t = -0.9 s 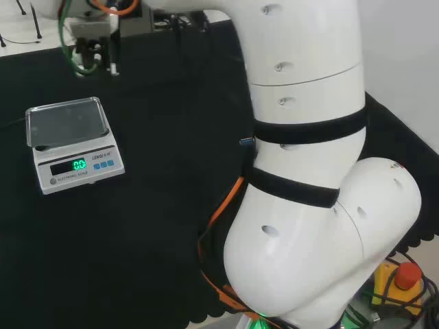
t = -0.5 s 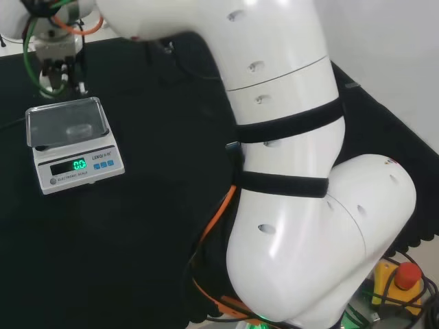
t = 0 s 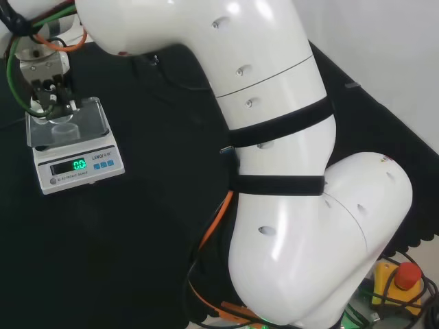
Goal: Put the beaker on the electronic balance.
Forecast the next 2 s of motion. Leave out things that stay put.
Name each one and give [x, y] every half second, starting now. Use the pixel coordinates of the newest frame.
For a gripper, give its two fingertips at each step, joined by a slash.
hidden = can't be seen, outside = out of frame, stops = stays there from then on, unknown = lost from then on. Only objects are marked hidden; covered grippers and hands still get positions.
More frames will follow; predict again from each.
clear glass beaker: [58, 111] [63, 111] [62, 110] [69, 121] [68, 120]
robot gripper: [42, 117]/[73, 109] [46, 116]/[78, 107] [45, 115]/[75, 106] [52, 125]/[84, 115] [47, 122]/[88, 111]

